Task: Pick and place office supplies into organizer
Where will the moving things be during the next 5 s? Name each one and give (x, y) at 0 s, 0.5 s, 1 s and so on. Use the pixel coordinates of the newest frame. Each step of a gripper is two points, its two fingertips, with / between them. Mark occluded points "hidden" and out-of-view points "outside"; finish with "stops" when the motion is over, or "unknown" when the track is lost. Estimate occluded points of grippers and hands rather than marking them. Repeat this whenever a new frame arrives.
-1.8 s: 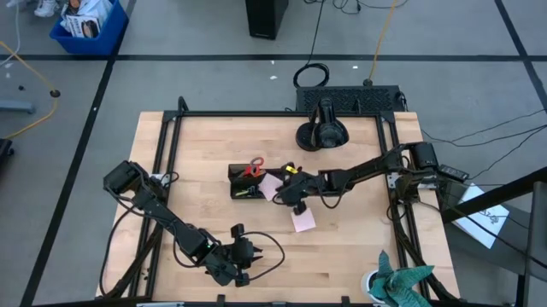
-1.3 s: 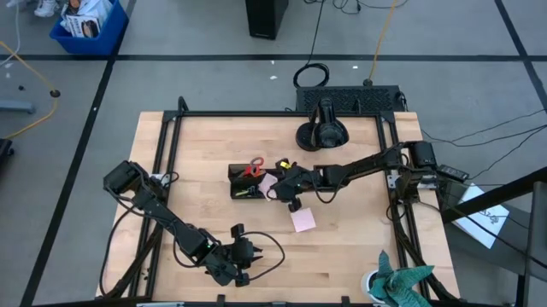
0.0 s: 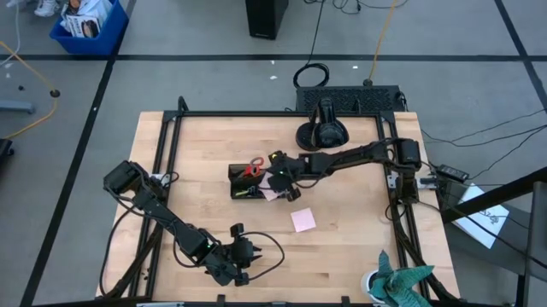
pink sticky note pad: (303, 220) (303, 220) (303, 220) (303, 220) (303, 220) (303, 220) (303, 221) (298, 232) (295, 238) stops
robot's left gripper: (262, 250)/(262, 256) (260, 249)/(261, 255) (260, 249)/(261, 254) (260, 249)/(261, 254) (260, 249)/(261, 254) (261, 249)/(261, 255) (261, 250)/(262, 255) (261, 250)/(262, 255) (273, 255)/(273, 260) (287, 243)/(287, 248) (285, 237)/(286, 241)
robot's right gripper: (272, 180)/(272, 180) (271, 186)/(271, 186) (271, 188)/(271, 188) (271, 190)/(271, 190) (270, 190)/(270, 190) (292, 230)/(291, 229) (304, 216)/(302, 211) (295, 235)/(294, 230) (302, 255)/(297, 246) (302, 254)/(298, 244) (301, 248)/(298, 239)

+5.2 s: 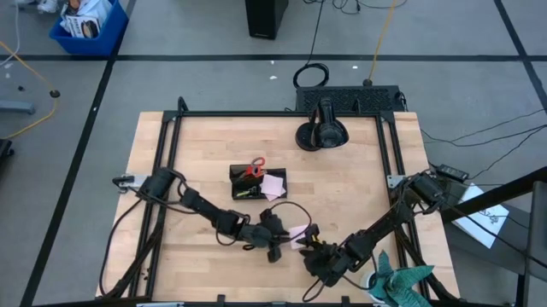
pink sticky note pad: (300, 236) (299, 231) (298, 229) (298, 229) (298, 229) (298, 231) (298, 235) (298, 238) (303, 239) (285, 211) (275, 191)
robot's left gripper: (289, 234)/(290, 239) (288, 239)/(289, 243) (287, 241)/(288, 246) (295, 235)/(295, 240) (293, 208)/(295, 213) (294, 215)/(295, 219) (294, 224)/(295, 229) (293, 224)/(294, 229) (274, 232)/(274, 237) (258, 260)/(258, 265) (250, 271)/(250, 276)
robot's right gripper: (301, 248)/(298, 239) (301, 239)/(298, 232) (300, 234)/(300, 234) (303, 238)/(302, 236) (306, 246)/(305, 244) (305, 242)/(303, 233) (304, 236)/(302, 229) (304, 238)/(303, 237) (303, 237)/(303, 237) (286, 211)/(286, 211) (272, 188)/(272, 188)

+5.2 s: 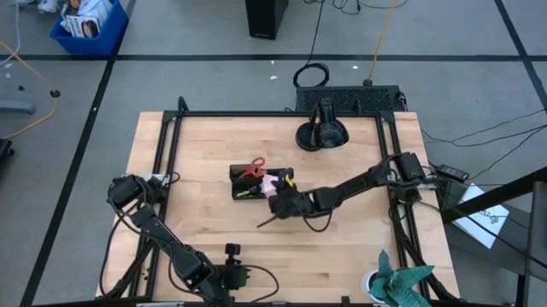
pink sticky note pad: (273, 187) (273, 187) (273, 187) (275, 188) hidden hidden (279, 195) stops
robot's left gripper: (250, 271)/(250, 276) (251, 270)/(251, 275) (251, 270)/(251, 275) (252, 269)/(251, 274) (252, 268)/(252, 274) (253, 268)/(252, 274) (253, 269)/(252, 274) (253, 269)/(252, 274) (253, 268)/(253, 273) (265, 257)/(265, 263) (273, 250)/(275, 255)
robot's right gripper: (272, 182)/(272, 182) (270, 178)/(270, 178) (269, 179)/(269, 179) (272, 182)/(272, 182) (273, 188)/(272, 186) (272, 194)/(271, 185) (271, 199)/(270, 190) (276, 197)/(275, 196) (280, 195)/(280, 194) (280, 189)/(280, 188) (304, 188)/(304, 188)

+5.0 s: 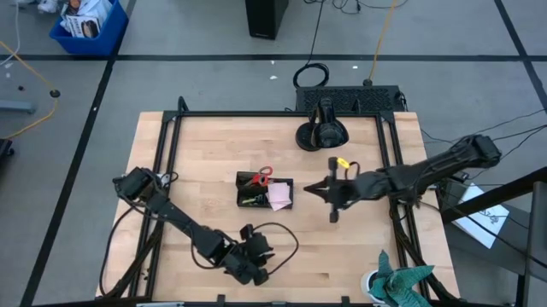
robot's left gripper: (273, 250)/(275, 255) (275, 250)/(277, 255) (278, 249)/(280, 255) (291, 240)/(291, 245) (256, 258)/(256, 258) (233, 217)/(233, 217) (215, 202)/(215, 202) (210, 190)/(210, 190) (221, 179)/(221, 179) (216, 183)/(216, 183) (215, 195)/(215, 195)
robot's right gripper: (304, 188)/(304, 188) (313, 181)/(313, 180) (313, 203)/(313, 203) (315, 206)/(315, 206) (318, 203)/(318, 203) (324, 195)/(324, 195) (327, 188)/(327, 188) (327, 184)/(327, 184) (328, 175)/(328, 175) (337, 179)/(337, 179) (338, 187)/(338, 187)

